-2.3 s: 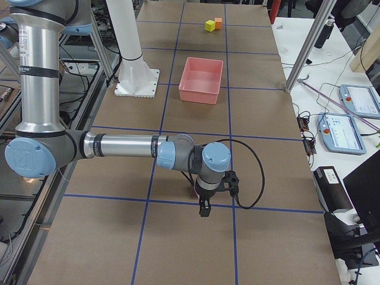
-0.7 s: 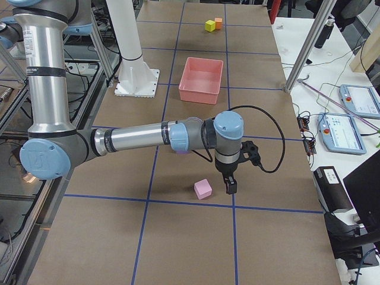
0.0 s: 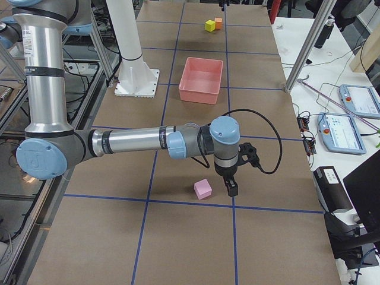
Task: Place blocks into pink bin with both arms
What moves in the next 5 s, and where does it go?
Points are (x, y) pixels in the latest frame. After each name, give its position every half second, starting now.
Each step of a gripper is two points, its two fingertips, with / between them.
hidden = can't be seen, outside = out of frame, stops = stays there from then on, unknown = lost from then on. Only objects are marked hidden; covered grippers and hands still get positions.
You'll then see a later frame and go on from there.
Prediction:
orange block: (218, 23) (218, 23) (218, 23) (220, 23) (223, 24) (227, 24) (224, 36) (216, 51) (209, 67) (207, 78) (208, 77)
robot's left gripper: (227, 7)/(223, 12) (225, 13)/(223, 18) (222, 18)/(221, 24) (218, 20)/(217, 25) (218, 22)/(217, 26) (227, 23)/(225, 26) (232, 29)/(231, 31) (220, 48)/(219, 48) (208, 65)/(207, 65) (209, 62)/(207, 62) (219, 42)/(215, 43)
robot's right gripper: (223, 174)/(231, 194) (222, 175)/(231, 194) (222, 175)/(231, 194) (223, 175)/(231, 194) (223, 175)/(231, 194) (223, 174)/(232, 194) (223, 174)/(231, 194) (223, 174)/(231, 194) (223, 174)/(231, 193) (223, 167)/(229, 187) (218, 148)/(222, 167)

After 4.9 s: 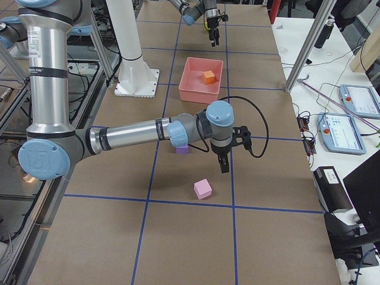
purple block: (182, 146) (182, 146) (182, 146) (182, 145) (183, 143) (185, 139) (199, 105) (211, 78) (210, 82) (208, 86) (208, 88)
robot's left gripper: (217, 46)/(214, 47) (226, 23)/(221, 25) (228, 18)/(222, 20) (228, 17)/(222, 19) (228, 17)/(222, 19) (228, 17)/(222, 19) (227, 18)/(222, 20) (227, 18)/(222, 20) (227, 18)/(222, 20) (224, 17)/(219, 20) (218, 13)/(213, 18)
robot's right gripper: (220, 151)/(224, 170) (210, 140)/(211, 157) (195, 137)/(195, 152) (186, 137)/(186, 151) (182, 138)/(182, 151) (185, 136)/(185, 146) (202, 104)/(202, 113) (212, 68)/(211, 78) (211, 60)/(209, 74) (212, 71)/(210, 82) (220, 86)/(220, 97)

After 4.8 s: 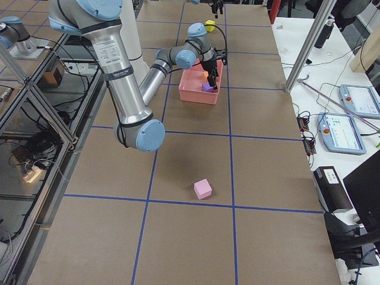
yellow block: (210, 26) (210, 26) (210, 26) (210, 26) (211, 26) (211, 27) (211, 31) (212, 39) (212, 48) (204, 63) (194, 78)
robot's left gripper: (221, 15)/(216, 19) (215, 13)/(210, 18) (213, 17)/(207, 22) (212, 20)/(207, 25) (212, 24)/(207, 28) (212, 26)/(208, 30) (218, 28)/(214, 30) (228, 32)/(225, 33) (222, 46)/(220, 45) (207, 60)/(205, 59) (201, 56)/(198, 54)
robot's right gripper: (217, 78)/(216, 90) (220, 96)/(222, 108) (219, 105)/(221, 119) (219, 107)/(222, 121) (220, 107)/(222, 121) (221, 109)/(224, 123) (225, 120)/(230, 135) (219, 140)/(225, 156) (213, 158)/(219, 175) (208, 163)/(214, 180) (202, 170)/(209, 187)

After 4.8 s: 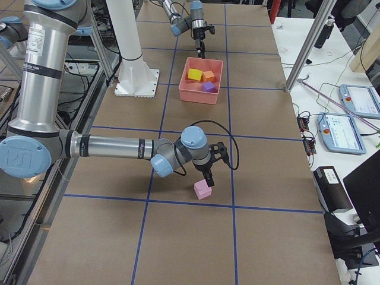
yellow block: (195, 75) (194, 80) (194, 85) (194, 85) (194, 85) (194, 85) (194, 85) hidden hidden hidden hidden
pink block: (202, 189) (202, 189) (202, 189) (202, 189) (202, 189) (205, 185) (212, 173) (215, 145) (217, 112) (218, 79) (209, 77)
robot's left gripper: (203, 59)/(200, 58) (200, 51)/(197, 50) (200, 50)/(196, 49) (200, 50)/(196, 49) (200, 50)/(196, 49) (200, 50)/(197, 49) (201, 50)/(197, 49) (210, 40)/(205, 41) (220, 27)/(213, 30) (227, 13)/(220, 17) (226, 10)/(220, 14)
robot's right gripper: (205, 167)/(211, 184) (201, 173)/(208, 190) (201, 180)/(208, 197) (201, 177)/(207, 194) (200, 179)/(206, 195) (199, 182)/(204, 196) (206, 175)/(210, 185) (218, 140)/(220, 151) (219, 103)/(219, 113) (218, 76)/(217, 86) (208, 56)/(207, 65)

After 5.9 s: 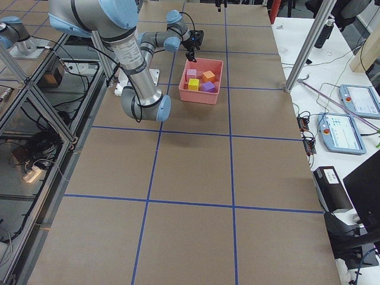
robot's left gripper: (225, 8)/(219, 12) (222, 8)/(217, 12) (215, 4)/(212, 9) (208, 0)/(207, 5) outside/(207, 4) outside/(210, 2) outside stops
robot's right gripper: (199, 51)/(196, 62) (210, 56)/(207, 67) (230, 76)/(230, 87) (238, 102)/(242, 114) (237, 129)/(243, 143) (224, 160)/(230, 177) (207, 179)/(211, 199) (196, 190)/(197, 212) (195, 192)/(196, 213) (195, 196)/(196, 217) (199, 199)/(202, 220)

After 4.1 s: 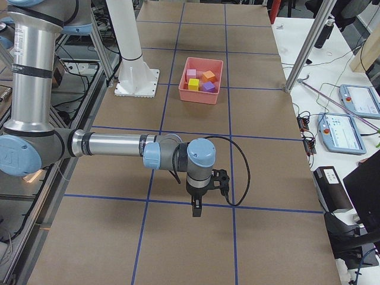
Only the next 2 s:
robot's right gripper: (195, 192)/(196, 214) (195, 198)/(197, 219) (200, 197)/(203, 219) stops

